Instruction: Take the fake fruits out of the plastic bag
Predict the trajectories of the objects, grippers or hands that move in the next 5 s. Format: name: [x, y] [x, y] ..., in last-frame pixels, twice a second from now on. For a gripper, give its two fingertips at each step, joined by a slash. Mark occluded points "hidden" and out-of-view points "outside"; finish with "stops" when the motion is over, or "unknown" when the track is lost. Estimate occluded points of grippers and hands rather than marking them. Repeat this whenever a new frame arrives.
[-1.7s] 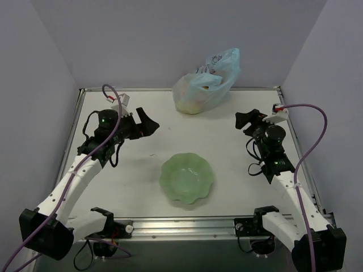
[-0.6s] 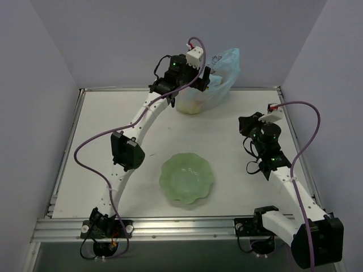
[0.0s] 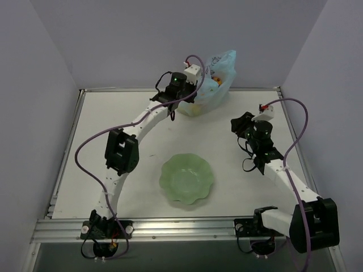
light blue plastic bag: [206, 88] [202, 96] [197, 105] [195, 112] [194, 116] [192, 120] [189, 121] [189, 118] [189, 118] [188, 115] [187, 112]
yellow mango: [192, 109] hidden hidden hidden hidden hidden [179, 126] [180, 125] [180, 125] [180, 123] [180, 121]
yellow banana bunch: [209, 88] [203, 96] [198, 104] [195, 109] [197, 112] [195, 115] [190, 115] [190, 112] [190, 110] [188, 109] [186, 108]
robot's left gripper: [197, 93]/[197, 93] [175, 108]/[175, 108] [160, 121]/[176, 121] [181, 99]/[200, 108] [186, 130]/[196, 137] [162, 138]/[162, 138] [151, 139]/[151, 139] [154, 124]/[164, 121] [154, 123]/[171, 122] [160, 113]/[160, 113] [166, 109]/[166, 109]
robot's right gripper: [232, 120]/[236, 121] [212, 106]/[227, 110] [208, 106]/[216, 108] [215, 115]/[215, 115] [218, 122]/[218, 122] [217, 137]/[217, 137] [216, 136]/[216, 136] [216, 131]/[216, 131] [215, 130]/[215, 130] [215, 129]/[215, 129] [214, 118]/[230, 121]

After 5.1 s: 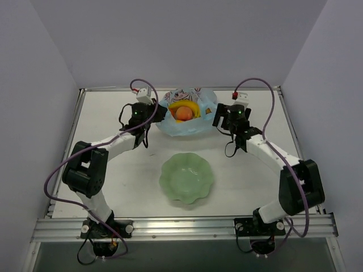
peach: [184, 113] [182, 114] hidden hidden [181, 116] [180, 115] [185, 114] [191, 129] [190, 155] [184, 172] [182, 173]
robot's left gripper: [166, 109]/[166, 109] [163, 119]/[163, 119] [163, 119]/[163, 119] [164, 121]/[164, 121] stops
robot's right gripper: [216, 118]/[232, 120] [189, 108]/[189, 108] [181, 131]/[181, 131] [177, 115]/[182, 114] [176, 116]/[190, 115] [173, 111]/[189, 111] [177, 113]/[189, 112] [178, 118]/[191, 116] [179, 167]/[190, 161] [178, 152]/[183, 149] [179, 121]/[180, 120]

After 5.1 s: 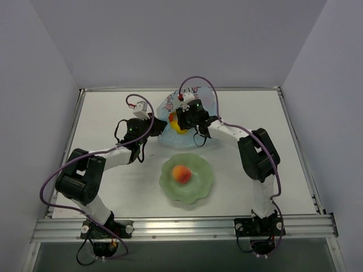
yellow mango: [180, 126] [181, 128] [180, 126] [188, 119] [180, 131] [194, 169] [196, 172] stops
robot's left gripper: [166, 122]/[166, 122] [166, 122]/[166, 122] [166, 123]/[166, 123] [167, 123]/[167, 123] [167, 124]/[167, 124] [167, 123]/[167, 123] [168, 124]/[168, 124] [170, 124]/[170, 124] [173, 126]/[173, 126] [174, 131]/[174, 131] [175, 132]/[175, 132]
robot's right gripper: [178, 122]/[183, 121] [170, 129]/[181, 121] [175, 131]/[183, 125] [178, 119]/[187, 114] [172, 133]/[182, 127] [185, 170]/[195, 164] [180, 153]/[190, 149] [186, 124]/[186, 124] [200, 111]/[207, 111] [195, 115]/[201, 115] [198, 117]/[200, 117]

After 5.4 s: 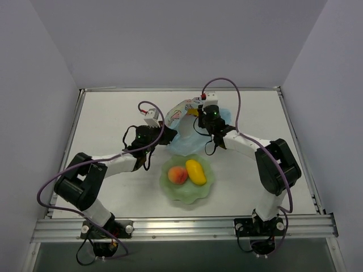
light blue plastic bag: [196, 125] [196, 126] [193, 130] [194, 129] [195, 129] [185, 123] [181, 117] [179, 117] [182, 111] [182, 115] [182, 117]
yellow banana bunch: [189, 111] [186, 122] [184, 127] [184, 126] [182, 122] [175, 122] [187, 128] [197, 124] [183, 154] [185, 158] [187, 158]
orange: hidden hidden hidden hidden hidden [176, 126] [177, 121] [174, 121] [175, 126] [181, 121] [184, 126]
robot's left gripper: [177, 132]/[177, 132] [174, 127]/[174, 127] [173, 134]/[173, 134] [173, 134]/[173, 134] [174, 136]/[174, 136] [175, 130]/[175, 130] [172, 119]/[172, 119] [173, 124]/[173, 124] [186, 104]/[186, 104] [185, 122]/[185, 122] [184, 120]/[184, 120]
robot's right gripper: [199, 116]/[200, 116] [192, 131]/[204, 129] [186, 129]/[189, 128] [188, 128]/[197, 125] [187, 125]/[190, 124] [178, 125]/[183, 124] [195, 135]/[200, 133] [207, 133]/[213, 132] [195, 157]/[201, 155] [194, 163]/[199, 160] [196, 161]/[201, 158]

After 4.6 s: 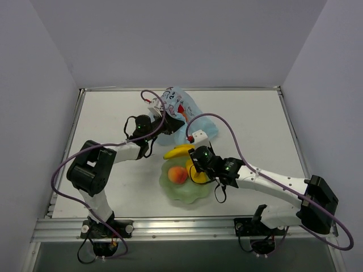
light blue plastic bag: [182, 117] [182, 117] [182, 117] [182, 117] [174, 120] stops
yellow banana bunch: [187, 157] [187, 159] [191, 161] [192, 162] stops
orange: [183, 118] [185, 129] [185, 130] [185, 130] [181, 130] [178, 131] [177, 131] [176, 131] [175, 131] [177, 128] [179, 130]
red fruit: [181, 109] [180, 109] [179, 110] [179, 110] [176, 113] [174, 113] [175, 113] hidden hidden hidden hidden
robot's left gripper: [185, 122]/[185, 122] [184, 120]/[184, 120] [184, 119]/[184, 119] [184, 119]/[184, 119] [176, 128]/[176, 128] [170, 131]/[170, 131] [167, 134]/[167, 134] [166, 140]/[166, 140] [165, 140]/[165, 140] [165, 140]/[165, 140] [167, 135]/[167, 135]
robot's right gripper: [196, 160]/[201, 158] [197, 162]/[202, 159] [200, 166]/[206, 164] [197, 171]/[209, 168] [193, 150]/[196, 149] [180, 132]/[180, 132] [175, 124]/[185, 122] [169, 126]/[180, 124] [166, 132]/[179, 127] [168, 132]/[179, 128] [169, 129]/[182, 125]

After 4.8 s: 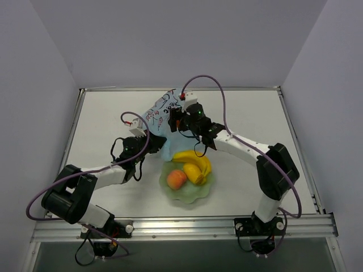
light blue plastic bag: [172, 123] [175, 121] [176, 121] [175, 121] [173, 122] [172, 119] [166, 111] [160, 109] [162, 111] [165, 117] [165, 117]
orange: [180, 122] [176, 147] [186, 182] [188, 189] stops
red fruit: hidden [175, 115] [175, 115] [174, 115] [173, 114] [173, 113] hidden hidden [168, 103] hidden hidden
robot's left gripper: [166, 138]/[166, 138] [167, 133]/[167, 133] [167, 133]/[167, 133] [164, 131]/[164, 131] [160, 134]/[160, 134] [164, 132]/[164, 132] [168, 124]/[168, 124] [158, 122]/[161, 121] [124, 84]/[137, 75] [140, 94]/[150, 88] [153, 103]/[159, 97]
robot's right gripper: [169, 122]/[181, 118] [169, 154]/[181, 147] [177, 189]/[189, 179] [182, 180]/[190, 175] [171, 134]/[172, 133] [170, 115]/[178, 114] [159, 103]/[174, 101] [157, 103]/[161, 103] [171, 106]/[171, 106] [175, 113]/[175, 113] [176, 114]/[176, 114]

